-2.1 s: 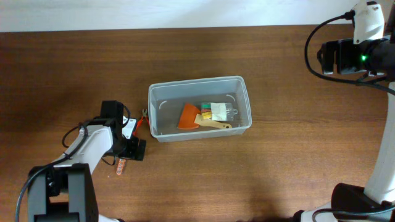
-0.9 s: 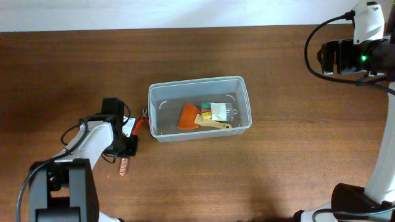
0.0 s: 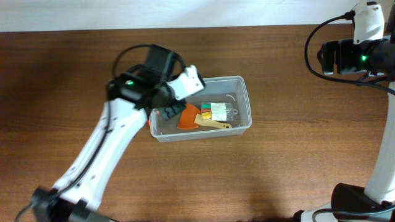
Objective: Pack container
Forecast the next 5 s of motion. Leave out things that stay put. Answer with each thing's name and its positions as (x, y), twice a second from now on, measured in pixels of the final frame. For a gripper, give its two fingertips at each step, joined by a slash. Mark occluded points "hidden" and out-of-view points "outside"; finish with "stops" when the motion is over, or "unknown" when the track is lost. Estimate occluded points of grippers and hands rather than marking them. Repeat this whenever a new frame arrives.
orange socket rail: hidden (181, 121) (178, 118) (175, 115) stops
robot's left gripper: (179, 97)/(181, 100) (184, 118)/(186, 121) (176, 103)/(185, 118) (120, 68)/(143, 80) (96, 77)/(119, 82) (91, 110)/(126, 118) (104, 122)/(133, 127) (110, 124)/(136, 130) (119, 119)/(143, 129) (120, 120)/(143, 130) (127, 125)/(135, 128)

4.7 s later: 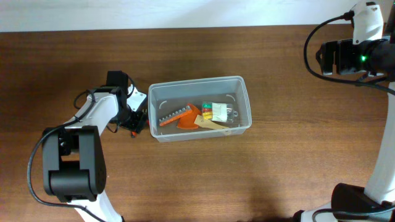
red-handled pliers: (143, 123) (140, 123) (141, 123) (132, 102) (158, 74) (191, 111) (190, 118) (186, 119) stops
robot's left gripper: (123, 122)/(139, 128) (129, 126)/(133, 128) (130, 128)/(131, 129) (122, 104)/(124, 105) (155, 72)/(156, 73) (186, 103)/(187, 104) (185, 113)/(186, 118) (176, 100)/(185, 119) (103, 42)/(137, 61) (81, 18)/(120, 32) (91, 69)/(125, 80)
robot's right gripper: (317, 56)/(355, 50) (317, 56)/(355, 50) (317, 56)/(355, 50) (317, 56)/(355, 50) (317, 56)/(355, 50) (317, 56)/(355, 50) (317, 56)/(355, 50) (317, 56)/(355, 50) (324, 55)/(367, 48) (326, 21)/(368, 11) (313, 61)/(350, 52)

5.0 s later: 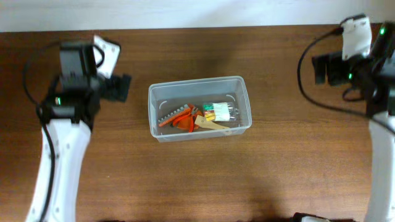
robot's left gripper: (91, 69)/(125, 80) (85, 114)/(123, 120) (81, 123)/(120, 126) (86, 140)/(123, 143) (89, 151)/(124, 155) (89, 151)/(124, 155) (89, 151)/(124, 155) (89, 151)/(124, 155) (89, 151)/(124, 155) (104, 152)/(139, 158) (102, 139)/(137, 141)
robot's right gripper: (313, 61)/(350, 52) (295, 113)/(332, 102) (282, 148)/(315, 136) (281, 149)/(314, 138) (282, 154)/(316, 143) (276, 138)/(312, 128) (278, 135)/(311, 134) stops

